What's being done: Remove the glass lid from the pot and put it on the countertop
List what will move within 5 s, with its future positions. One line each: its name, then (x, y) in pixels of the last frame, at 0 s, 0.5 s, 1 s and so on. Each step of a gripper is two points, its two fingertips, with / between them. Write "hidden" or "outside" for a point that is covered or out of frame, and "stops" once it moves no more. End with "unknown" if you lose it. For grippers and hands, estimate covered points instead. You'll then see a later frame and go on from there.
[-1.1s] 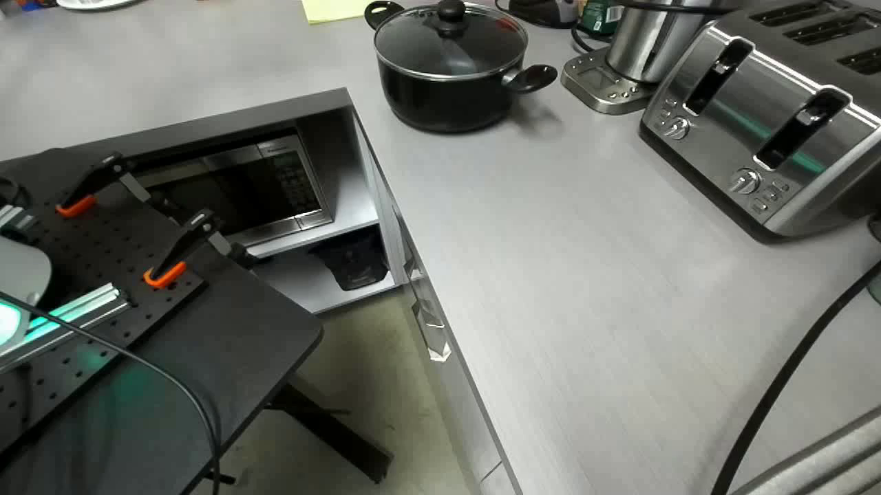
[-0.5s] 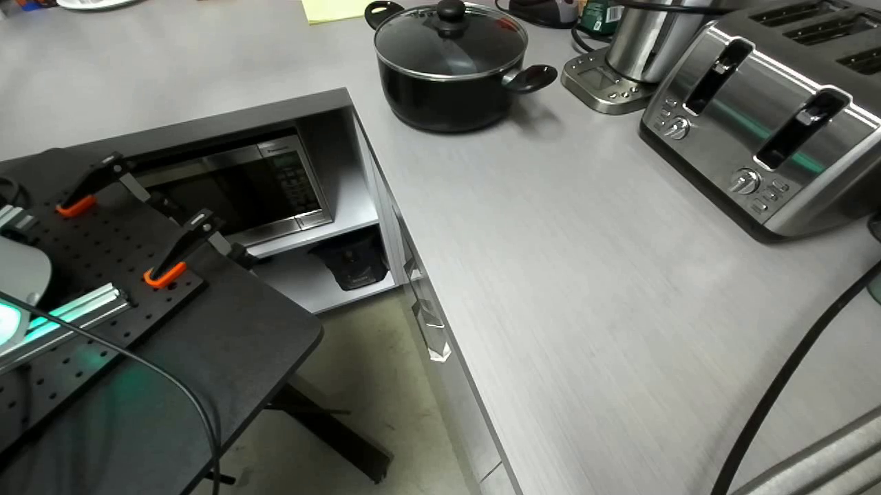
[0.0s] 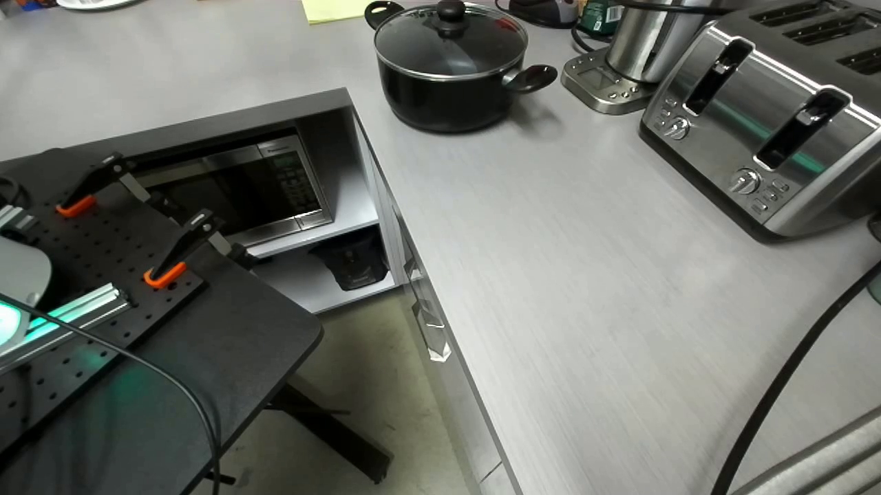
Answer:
gripper: outside outside outside outside outside outside (455, 8)/outside (452, 13)/outside (451, 18)/(450, 2) (451, 18)/(450, 6) (449, 0)/outside

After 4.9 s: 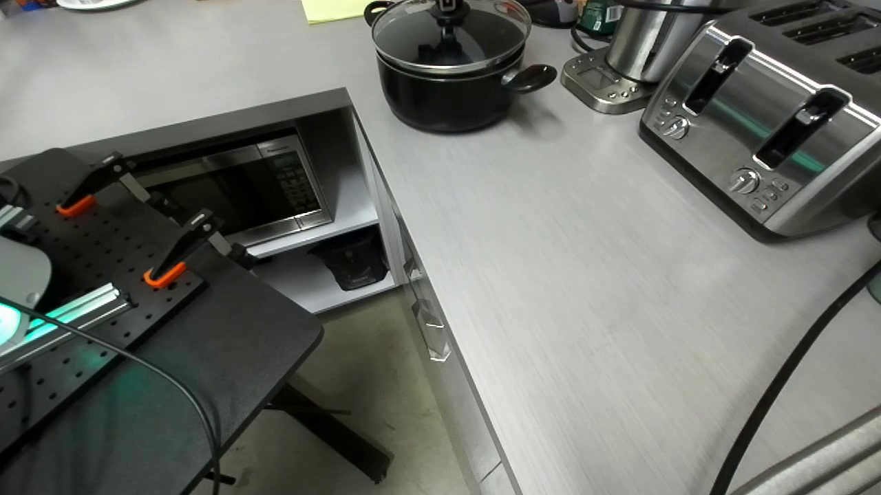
glass lid with black knob: (452, 30) (446, 20) (456, 44) (470, 89) (467, 138) (470, 171) (487, 186) (498, 193) (500, 198) stops
gripper: (450, 5)/outside outside (453, 12)/outside (469, 71)/(476, 50) (465, 125)/(478, 103) (459, 162)/(473, 140) (485, 173)/(499, 152) (490, 180)/(503, 160) (492, 186)/(505, 167) (496, 186)/(509, 166) (503, 180)/(526, 146)

